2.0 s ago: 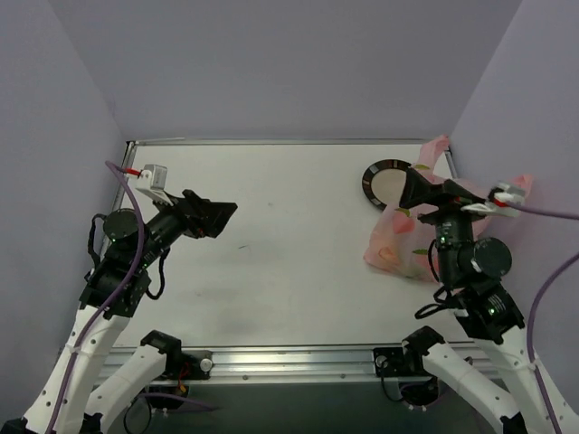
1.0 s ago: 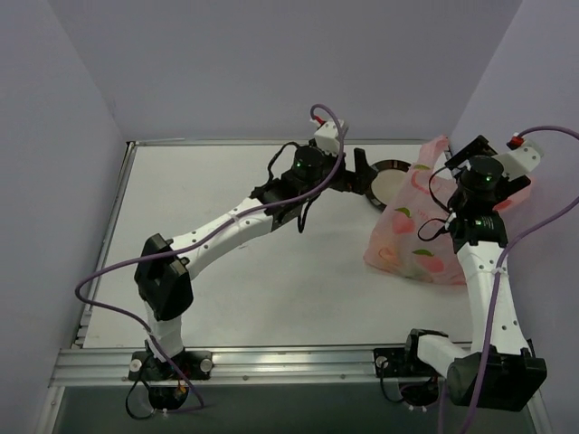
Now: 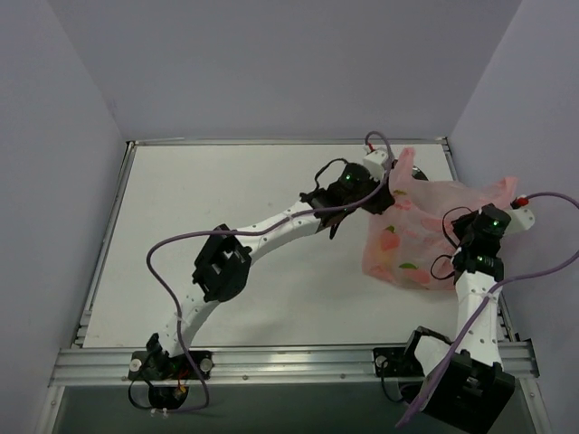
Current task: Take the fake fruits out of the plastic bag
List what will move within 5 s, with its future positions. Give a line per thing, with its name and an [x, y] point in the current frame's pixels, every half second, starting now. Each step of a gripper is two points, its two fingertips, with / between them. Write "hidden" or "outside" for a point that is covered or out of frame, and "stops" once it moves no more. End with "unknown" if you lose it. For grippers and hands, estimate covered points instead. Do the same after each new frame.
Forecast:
pink plastic bag: [429, 226] [405, 249] [411, 256] [400, 249] [393, 245] [394, 246] [393, 246] [387, 246] [384, 248] stops
yellow-orange fake mango: hidden [388, 246] hidden hidden [363, 247] [366, 249] [368, 251] [371, 253] [365, 254] stops
dark red fake grapes: hidden [411, 233] [413, 245] [399, 232] [386, 225] [384, 226] [386, 227] [385, 226] [381, 227] [377, 229] [375, 229]
robot's left gripper: [402, 202]/[402, 202] [354, 246]/[354, 246] [367, 281]/[367, 281] [353, 272]/[353, 272] [339, 255]/[348, 259] [386, 236]/[396, 244] [364, 227]/[372, 232] [366, 259]/[373, 264] [361, 263]/[366, 267] [349, 265]/[360, 272] [348, 265]/[356, 269]
robot's right gripper: [463, 218]/[466, 222] [428, 243]/[428, 243] [435, 266]/[435, 266] [384, 228]/[384, 228] [419, 249]/[419, 249] [418, 247]/[418, 247] [414, 237]/[429, 255] [405, 199]/[418, 207] [386, 229]/[387, 230] [408, 253]/[410, 254] [371, 238]/[374, 240]

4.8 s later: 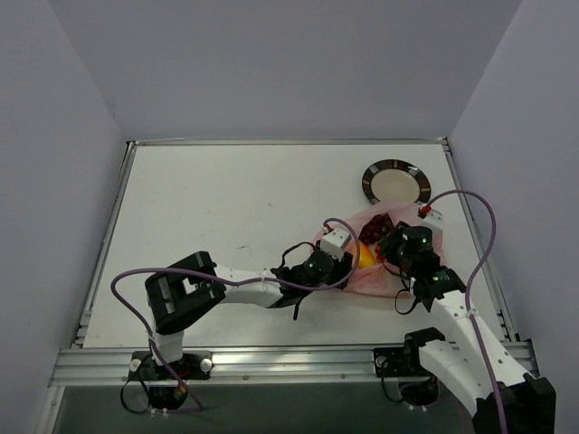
pink plastic bag: [384, 250] [384, 252] [384, 254] [381, 254] [379, 255] [377, 256] [374, 255] [370, 254] stops
yellow-orange fake mango: [364, 254] [361, 253] [359, 253] [358, 253] [357, 254] [356, 254] [355, 254] [355, 253] [356, 252] [357, 250] [359, 224]
robot's left gripper: [348, 266]/[359, 272] [343, 267]/[347, 268] [337, 269]/[338, 269] [332, 258]/[332, 258] [331, 265]/[331, 265] [323, 264]/[323, 264] [318, 263]/[318, 263] [327, 259]/[339, 265] [338, 270]/[346, 274] [340, 273]/[340, 273] [339, 267]/[339, 267]
robot's right gripper: [384, 244]/[391, 247] [357, 246]/[367, 248] [349, 251]/[365, 254] [347, 250]/[366, 255] [348, 255]/[367, 260] [345, 252]/[365, 256] [349, 250]/[366, 255] [350, 248]/[365, 253] [346, 255]/[362, 259] [353, 246]/[369, 250] [356, 228]/[371, 232]

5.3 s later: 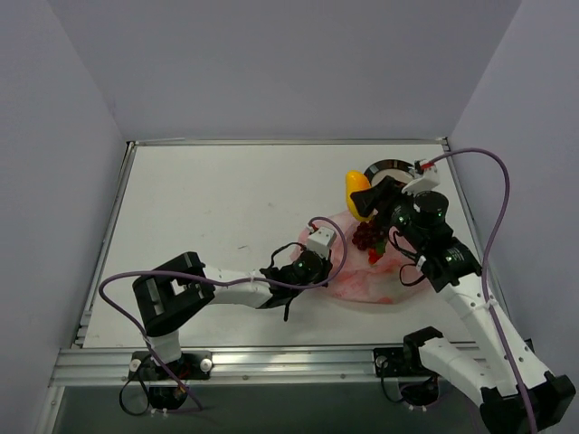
yellow-orange fake mango: [359, 195] [407, 158] [409, 186] [411, 181] stops
dark red fake grapes: [370, 233] [370, 233] [370, 233] [370, 233] [370, 233] [370, 233] [369, 234] [366, 238] [363, 237] [367, 201] [389, 154]
robot's left gripper: [339, 267]/[339, 267] [340, 269]/[340, 269] [341, 268]/[344, 270] [339, 261]/[352, 268] [335, 255]/[349, 262] [330, 258]/[342, 264] [330, 258]/[342, 264] [333, 259]/[344, 265] [333, 258]/[345, 265] [328, 256]/[339, 262] [328, 256]/[339, 262]
robot's right gripper: [355, 195]/[369, 200] [403, 154]/[419, 162] [406, 181]/[420, 189] [404, 166]/[427, 180] [364, 191]/[371, 193] [357, 240]/[372, 244] [361, 234]/[376, 241] [369, 230]/[369, 230] [366, 229]/[366, 229] [373, 178]/[373, 178] [403, 121]/[403, 121]

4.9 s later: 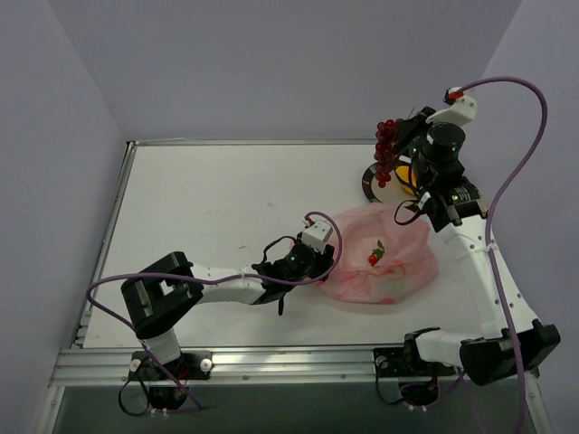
pink plastic bag: [368, 254] [368, 254] [368, 254] [368, 254] [368, 254] [366, 254] [364, 253] [363, 252] [359, 248] [356, 244] [358, 242]
dark red fake grapes: [387, 152] [398, 163] [382, 170] [386, 185] stops
red fake berries with green leaves: [376, 253] [376, 253] [376, 253] [376, 253] [376, 253] [377, 254] [377, 254] [375, 251] [369, 246] [364, 241] [364, 239]
robot's left gripper: [328, 256]/[339, 262] [328, 258]/[339, 264] [327, 258]/[338, 264] [327, 258]/[339, 264] [328, 259]/[339, 265] [334, 245]/[355, 256] [341, 242]/[360, 252] [344, 248]/[344, 248] [335, 231]/[335, 231] [332, 241]/[332, 241] [338, 244]/[338, 244]
robot's right gripper: [400, 122]/[400, 122] [406, 136]/[406, 136] [397, 160]/[397, 160] [405, 186]/[405, 186] [404, 161]/[422, 174] [370, 178]/[390, 186] [385, 240]/[409, 256] [386, 245]/[411, 261] [384, 204]/[384, 204] [396, 245]/[409, 254] [391, 219]/[393, 219]

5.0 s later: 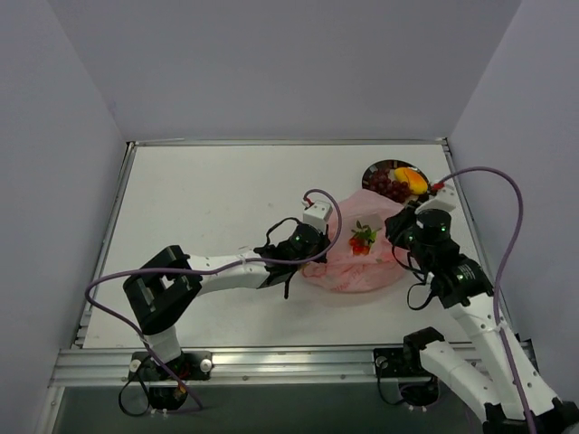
pink plastic bag: [358, 242] [363, 242] [365, 242] [365, 242] [365, 242] [362, 244] [347, 249] [337, 250] stops
small green fake watermelon: hidden hidden hidden hidden hidden [361, 228] [364, 189] [394, 169] [406, 153] [398, 154] [389, 161]
red fake berries with green leaves: [364, 239] [364, 239] [363, 240] [363, 240] [361, 240] [361, 243] [353, 245] [345, 247] stops
robot's left gripper: [338, 244]/[338, 244] [339, 244]/[339, 244] [341, 243]/[341, 243] [340, 241]/[340, 241] [339, 242]/[339, 242] [338, 244]/[338, 244] [323, 252]/[323, 252] [309, 248]/[309, 248] stops
robot's right gripper: [385, 221]/[387, 221] [357, 237]/[368, 238] [361, 233]/[373, 234] [369, 233]/[373, 233] [369, 221]/[369, 221] [361, 216]/[361, 216] [372, 164]/[372, 164] [393, 146]/[393, 146] [405, 133]/[405, 133] [393, 133]/[393, 133] [389, 143]/[389, 143]

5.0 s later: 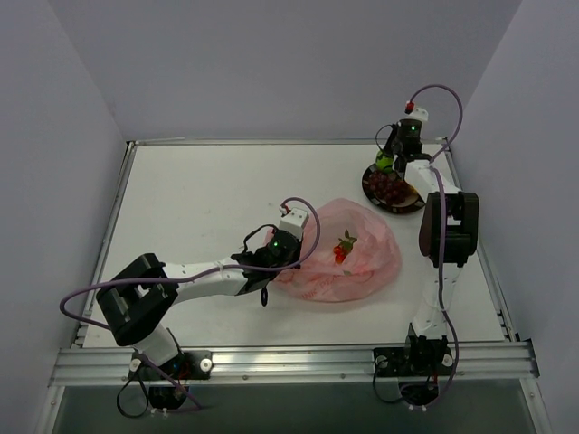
pink plastic bag: [337, 250] [337, 250] [337, 250] [337, 250] [348, 254] [356, 257] [359, 265] [355, 262] stops
red fake berries with green leaves: [345, 247] [345, 247] [345, 247] [345, 247] [351, 250] [355, 252] [363, 259] [361, 259] [361, 259] [359, 253] [349, 243]
robot's left gripper: [308, 248]/[308, 248] [309, 249]/[309, 249] [310, 248]/[310, 248] [312, 247]/[312, 247] [325, 248]/[325, 248] [325, 256]/[325, 256] [328, 262]/[328, 262] stops
robot's right gripper: [389, 144]/[389, 144] [387, 149]/[392, 150] [383, 146]/[398, 152] [391, 140]/[410, 150] [344, 201]/[348, 201] [368, 256]/[376, 260] [375, 268]/[389, 281] [354, 246]/[369, 254] [351, 249]/[369, 257] [361, 246]/[374, 252] [356, 240]/[356, 240]

